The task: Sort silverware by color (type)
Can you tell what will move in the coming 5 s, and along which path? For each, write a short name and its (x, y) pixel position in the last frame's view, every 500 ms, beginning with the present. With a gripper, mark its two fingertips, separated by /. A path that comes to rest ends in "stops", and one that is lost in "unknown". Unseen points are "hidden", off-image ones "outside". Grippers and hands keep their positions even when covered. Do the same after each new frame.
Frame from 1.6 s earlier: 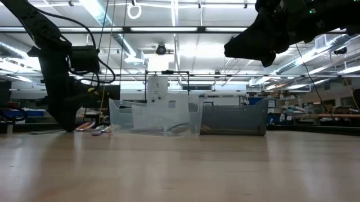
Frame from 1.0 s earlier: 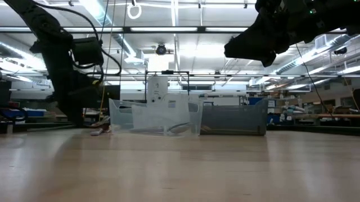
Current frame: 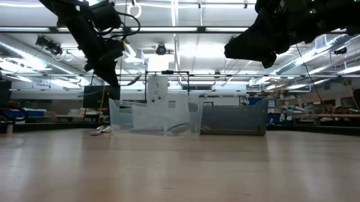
gray-handled metal fork: (110, 89) (124, 88) (138, 88) (152, 88) (163, 96) (164, 110) (158, 130) stops
robot's left gripper: (117, 87)/(117, 87) (134, 68)/(134, 68) (151, 70)/(151, 70) (156, 87)/(156, 87) (168, 93)/(169, 93) (172, 102)/(172, 102) (168, 111)/(169, 111) (165, 111)/(167, 112) (165, 86)/(167, 86) (156, 86)/(158, 86) (154, 74)/(155, 74)
robot's right gripper: (225, 50)/(225, 56) (225, 51)/(225, 57) (226, 55)/(227, 60) (227, 56)/(227, 61) (229, 54)/(229, 59) (232, 54)/(233, 59) (233, 53)/(234, 59) (233, 53)/(234, 59) (234, 56)/(235, 62) stops

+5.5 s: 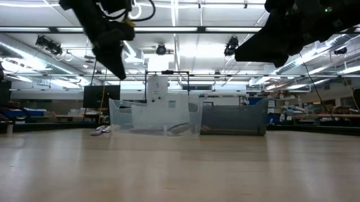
wooden spoon: hidden hidden hidden hidden hidden hidden hidden (33, 105) (82, 96) (122, 91) (161, 85)
robot's left gripper: (124, 79)/(125, 78) (75, 84)/(67, 77) (21, 80)/(2, 69) outside outside outside outside outside (71, 94)/(71, 94) (111, 90)/(111, 91) (153, 84)/(153, 84)
robot's right gripper: (235, 55)/(235, 59) (227, 54)/(228, 57) (216, 48)/(218, 50) (213, 47)/(215, 48) (207, 42)/(210, 43) (206, 41)/(208, 42) (206, 40)/(208, 42) (209, 48)/(211, 51) (213, 51)/(214, 56) (215, 47)/(215, 54) (214, 48)/(215, 55)

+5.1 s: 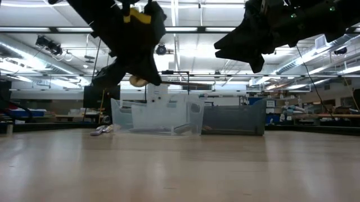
wooden spoon: (169, 83) (192, 67) (198, 59) (200, 57) (200, 58) (204, 67) (209, 77) (214, 87) (218, 97) (221, 108) (224, 118)
robot's left gripper: (159, 82)/(158, 83) (182, 67)/(181, 68) (187, 61)/(187, 62) (191, 55)/(191, 56) (192, 55)/(192, 56) (194, 47)/(192, 57) (186, 50)/(183, 61) (163, 59)/(160, 66) (152, 59)/(149, 63) (143, 63)/(139, 65) (134, 62)/(132, 62)
robot's right gripper: (214, 48)/(215, 55) (217, 55)/(218, 63) (215, 63)/(217, 68) (213, 58)/(214, 61) (215, 63)/(215, 63) (216, 65)/(216, 65) (217, 74)/(217, 74) (227, 92)/(228, 92) (239, 94)/(239, 94) (237, 105)/(237, 105) (232, 118)/(234, 118)

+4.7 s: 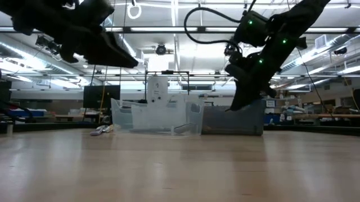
wooden spoon: (223, 112) (225, 123) (226, 130) stops
purple-handled metal spoon: (101, 131) (101, 131) (101, 131) (101, 131) (101, 131) (101, 131) (101, 131) (101, 131) (97, 132) (87, 132) (76, 132)
robot's left gripper: (139, 63)/(136, 65) (133, 63)/(131, 63) (133, 67)/(132, 66) (125, 78)/(126, 77) (99, 101)/(101, 100) (90, 115)/(94, 116) (99, 118)/(105, 119) (98, 118)/(108, 119) (95, 132)/(103, 134) (87, 138)/(91, 140) (77, 129)/(79, 130)
robot's right gripper: (232, 108)/(233, 109) (231, 119)/(234, 120) (227, 102)/(232, 104) (222, 73)/(225, 76) (209, 67)/(212, 69) (203, 59)/(206, 59) (203, 60)/(205, 60) (204, 63)/(206, 63) (205, 66)/(207, 66) stops

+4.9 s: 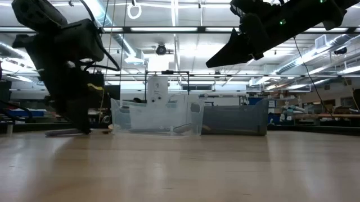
purple-handled metal spoon: (77, 132) (74, 131) (74, 131) (73, 131) (72, 131) (72, 130) (77, 125) (97, 105) (122, 88) (142, 77) (158, 75)
robot's left gripper: (82, 134)/(84, 135) (94, 108)/(94, 108) (86, 118)/(89, 121) (90, 129)/(92, 130) (87, 132)/(88, 132) (88, 131)/(88, 131) (94, 125)/(94, 125) (106, 110)/(106, 110) (136, 84)/(136, 84) (151, 68)/(151, 68) (165, 57)/(165, 57)

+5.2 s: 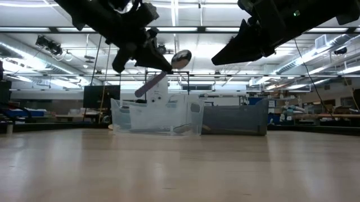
purple-handled metal spoon: (164, 74) (169, 93) (166, 111) (163, 125) (162, 130) stops
robot's left gripper: (170, 68)/(170, 68) (174, 91)/(174, 91) (169, 111)/(168, 111) (171, 106)/(165, 112) (160, 76)/(157, 78) (135, 89)/(136, 89) (115, 109)/(120, 110) (112, 120)/(118, 121) (115, 122)/(121, 123) (111, 130)/(117, 130) (116, 125)/(122, 124)
robot's right gripper: (213, 62)/(214, 63) (215, 63)/(216, 65) (216, 61)/(217, 63) (216, 61)/(217, 63) (217, 62)/(218, 64) (217, 62)/(218, 64) (216, 59)/(217, 61) (215, 52)/(216, 55) (216, 45)/(216, 49) stops

